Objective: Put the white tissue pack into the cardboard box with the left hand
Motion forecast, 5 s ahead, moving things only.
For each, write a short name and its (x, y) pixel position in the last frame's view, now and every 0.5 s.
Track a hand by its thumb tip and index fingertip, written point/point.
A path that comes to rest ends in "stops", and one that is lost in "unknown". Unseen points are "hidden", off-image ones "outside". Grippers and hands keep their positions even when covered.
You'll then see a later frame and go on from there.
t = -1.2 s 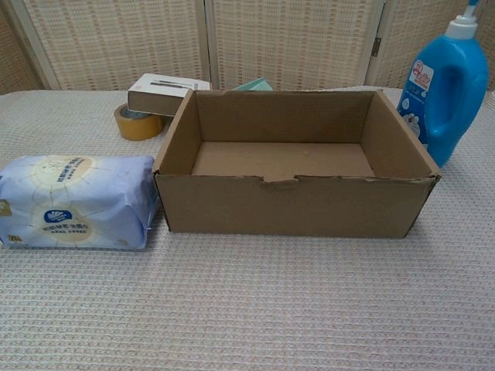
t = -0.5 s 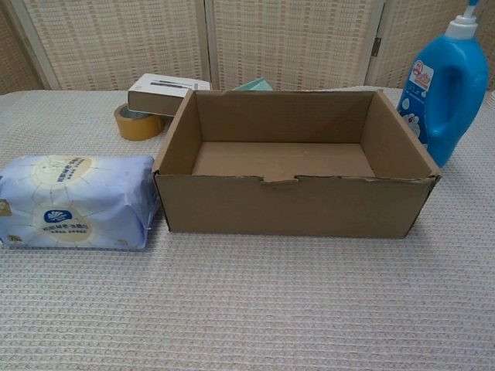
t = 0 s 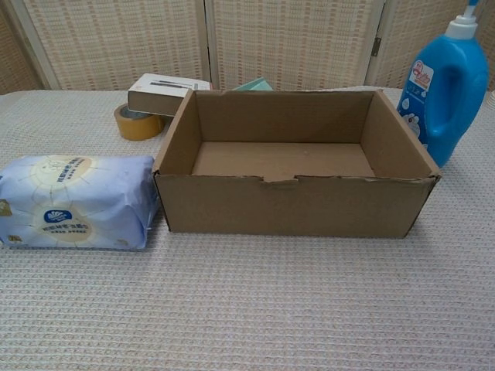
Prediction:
white and lavender tissue pack: (76, 202) (76, 202) (76, 202) (76, 202) (76, 202) (63, 196) (50, 146) (83, 63) (184, 43) (277, 51) (289, 93)
left robot hand: outside (0, 198)/(59, 114) (22, 206)/(77, 124) (47, 215)/(98, 137) (52, 223)/(98, 154) (39, 213)/(78, 152) (28, 157)/(60, 102) (65, 72)/(92, 19) (171, 50)/(187, 0) (260, 60)/(269, 2) (276, 72)/(287, 4)

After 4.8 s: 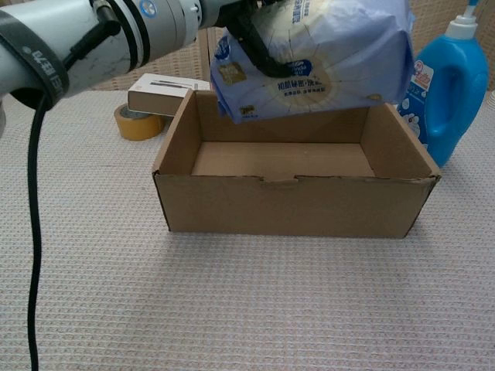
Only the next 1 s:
white and lavender tissue pack: (312, 60) (254, 142) (250, 149)
left robot hand: (294, 72)/(300, 6) (249, 72)/(267, 0) (94, 19)/(120, 0)

